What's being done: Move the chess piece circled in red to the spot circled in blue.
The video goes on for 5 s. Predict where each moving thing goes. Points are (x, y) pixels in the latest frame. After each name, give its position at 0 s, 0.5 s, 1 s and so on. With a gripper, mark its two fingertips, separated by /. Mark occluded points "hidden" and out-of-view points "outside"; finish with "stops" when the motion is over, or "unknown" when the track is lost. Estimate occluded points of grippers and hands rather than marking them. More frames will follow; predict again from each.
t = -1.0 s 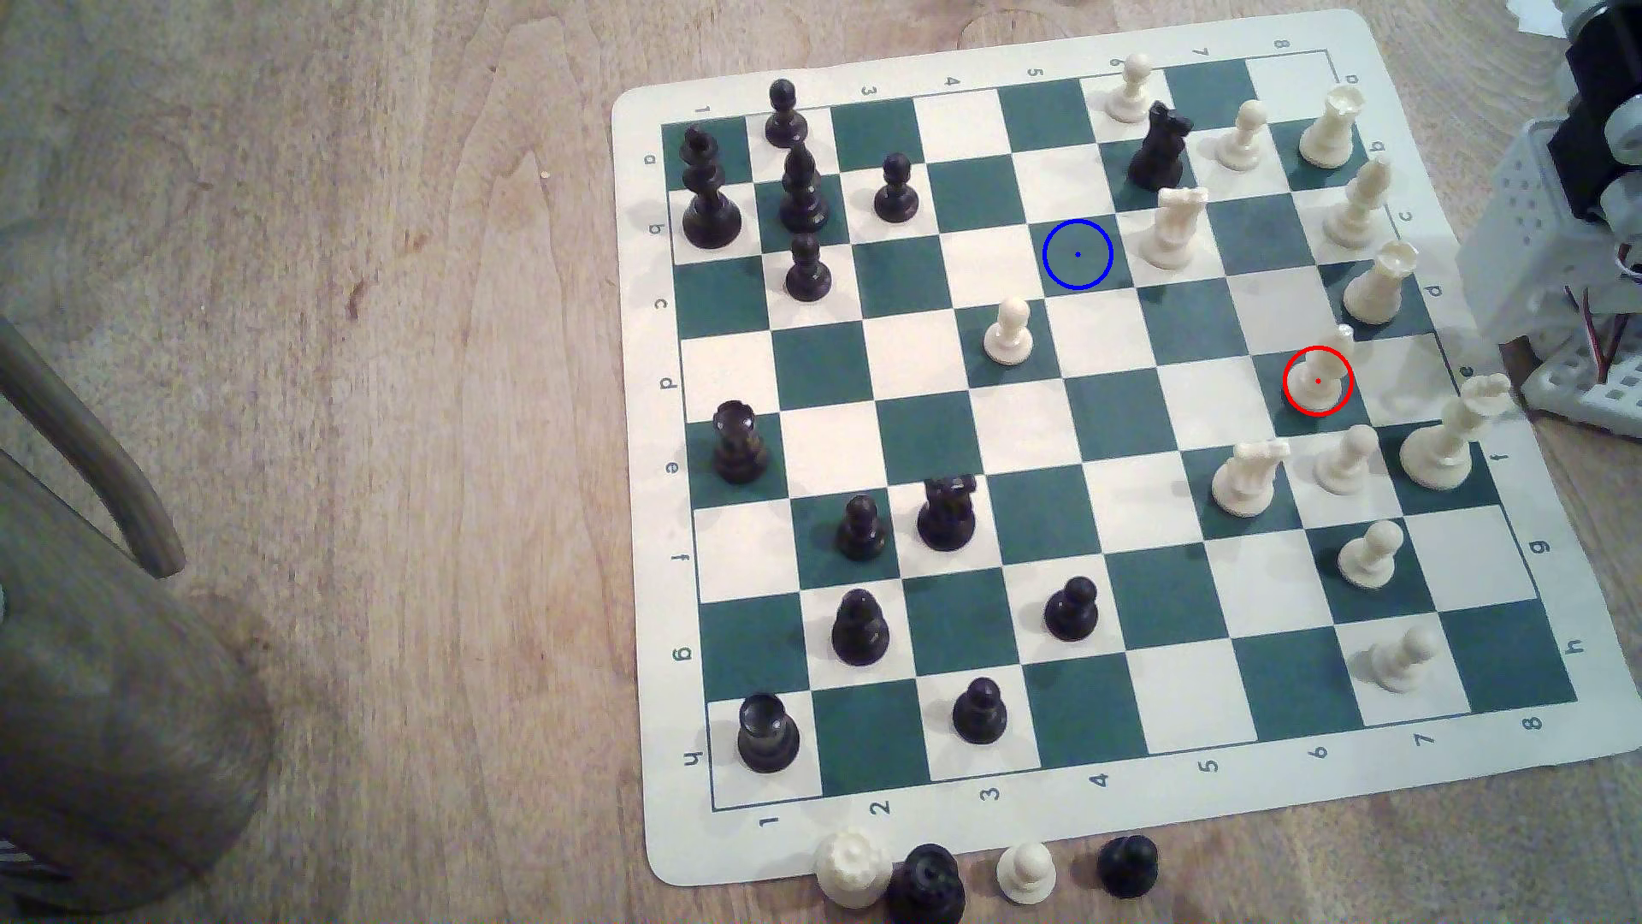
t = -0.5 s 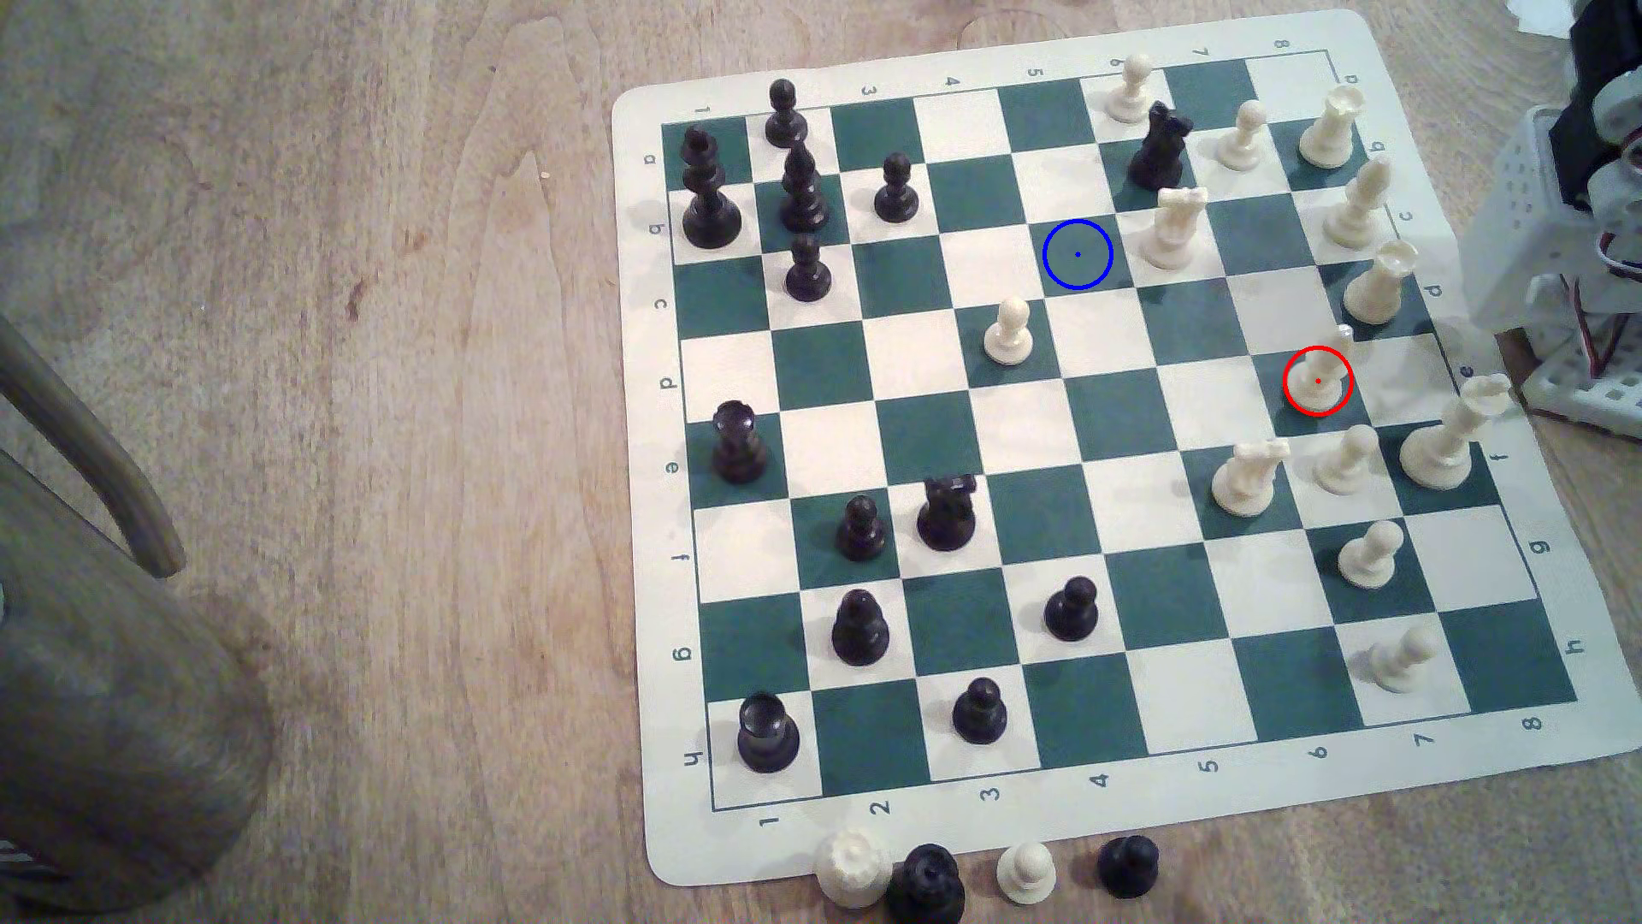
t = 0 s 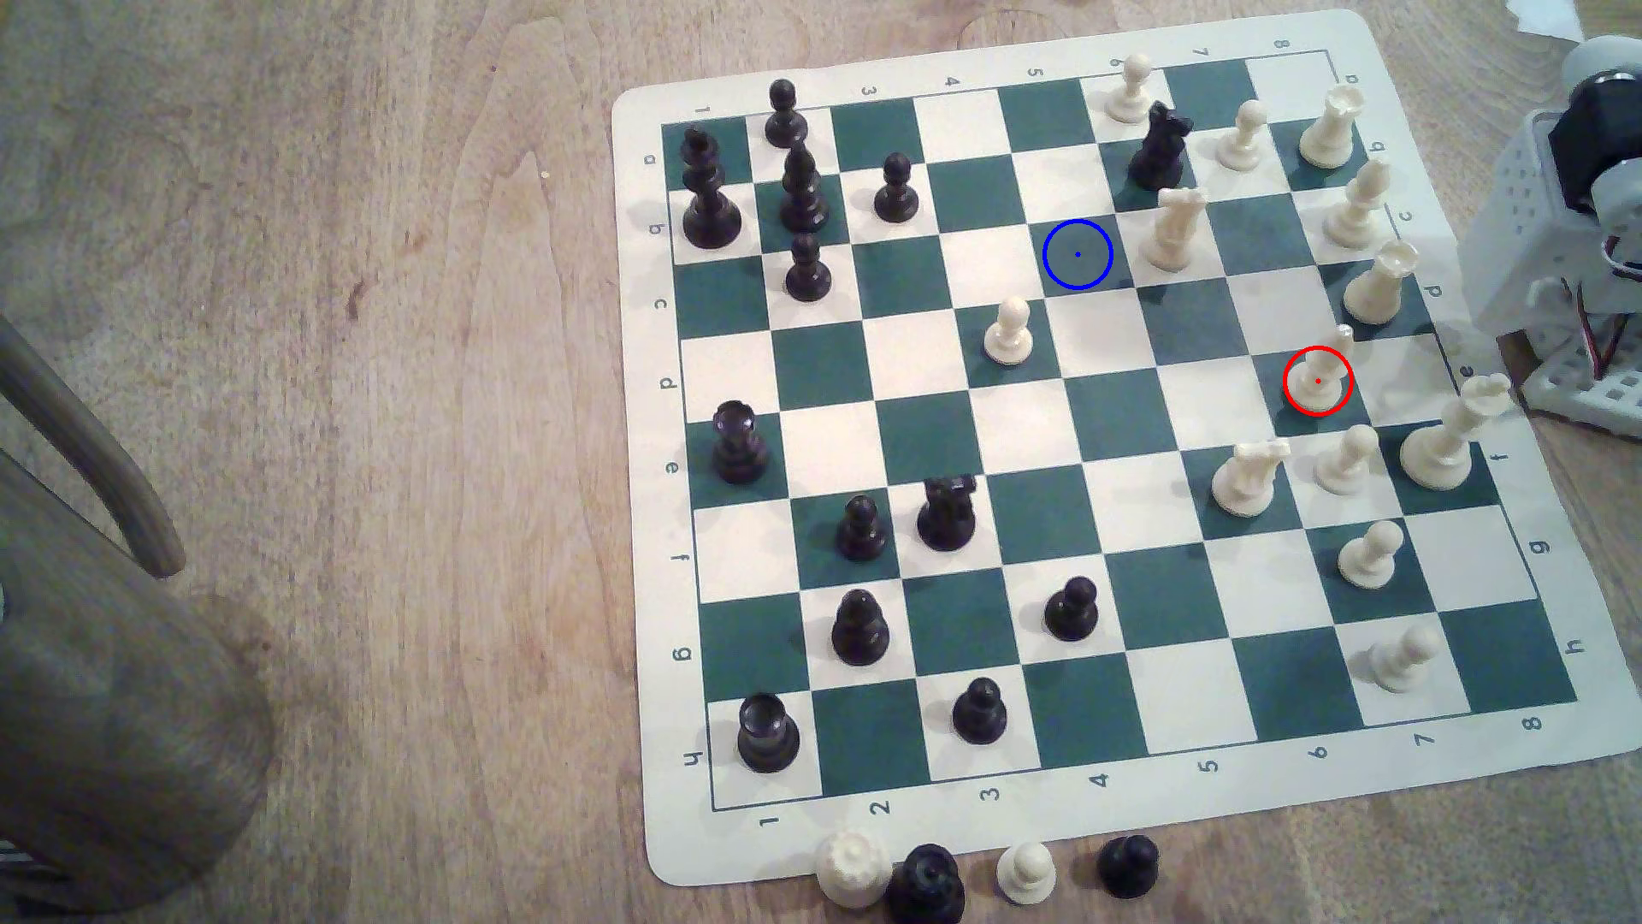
white chess bishop: (1319, 372) (1319, 372) (1319, 372) (1319, 372) (1319, 372) (1319, 372) (1319, 372) (1319, 372) (1319, 372) (1314, 353) (1186, 275)
gripper: outside outside outside (1338, 162)/(1339, 163) (1355, 284)/(1365, 305) (1317, 332)/(1329, 363) (1325, 330)/(1337, 362) (1326, 351)/(1337, 380) (1310, 357)/(1319, 381) (1320, 347)/(1326, 367) (1194, 269)/(1197, 290)

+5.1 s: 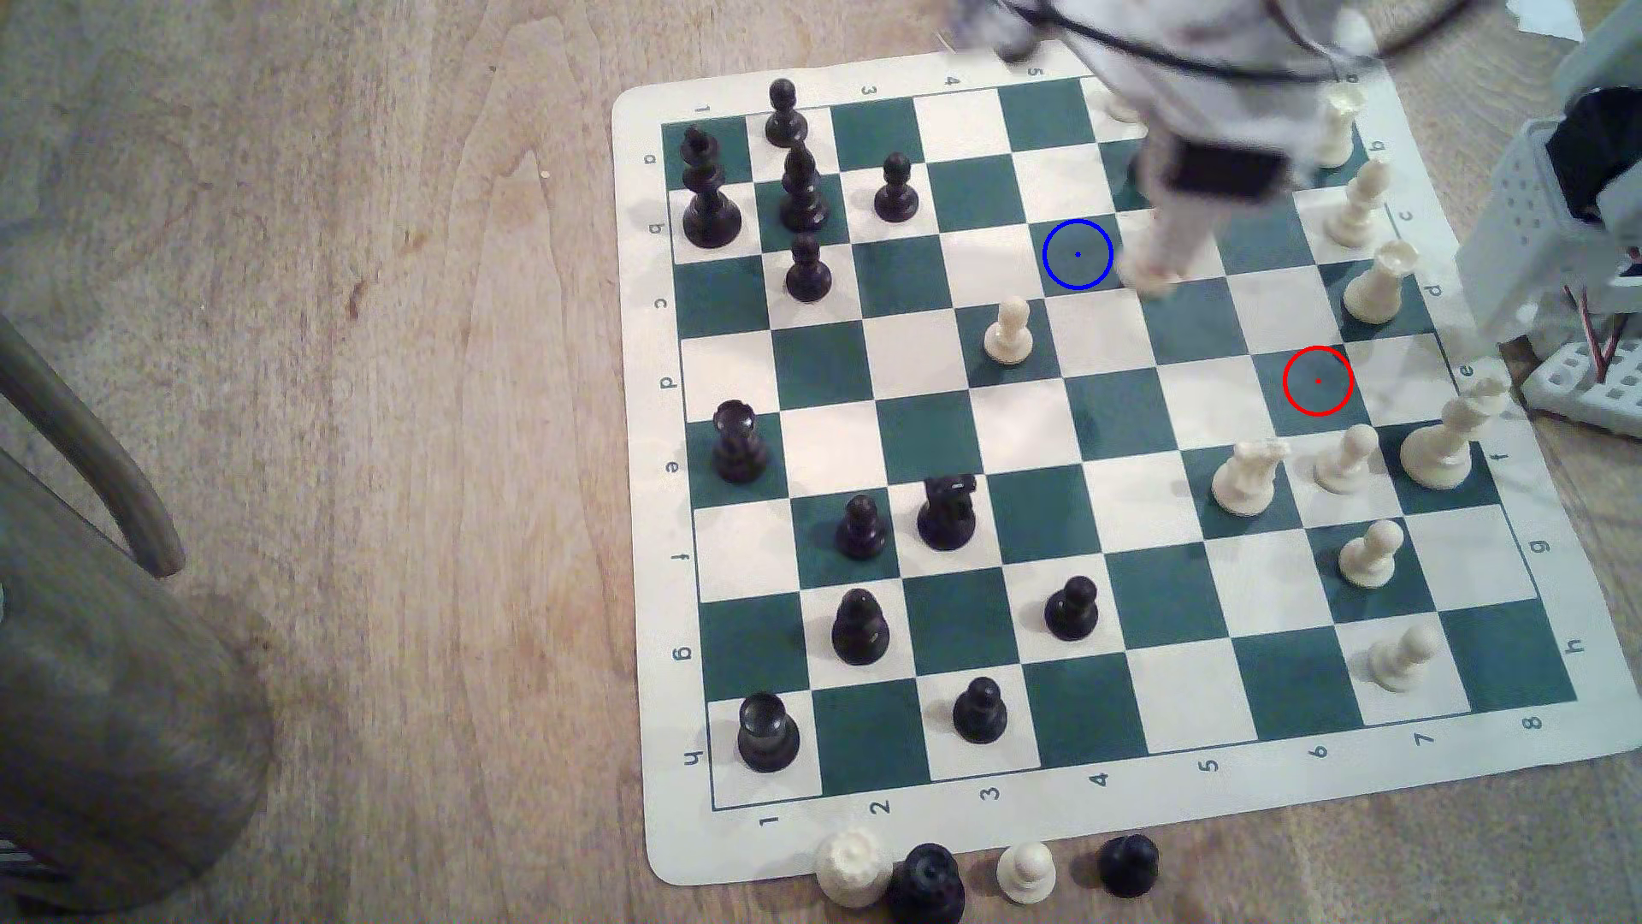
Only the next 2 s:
white chess bishop: (1154, 257) (1095, 229) (1083, 230) (1083, 238) (1083, 244)
gripper: (1157, 246)/(1159, 266) (1083, 198)/(1081, 215) (1084, 212)/(1081, 229) (1083, 224)/(1081, 241) (1104, 229)/(1100, 264)

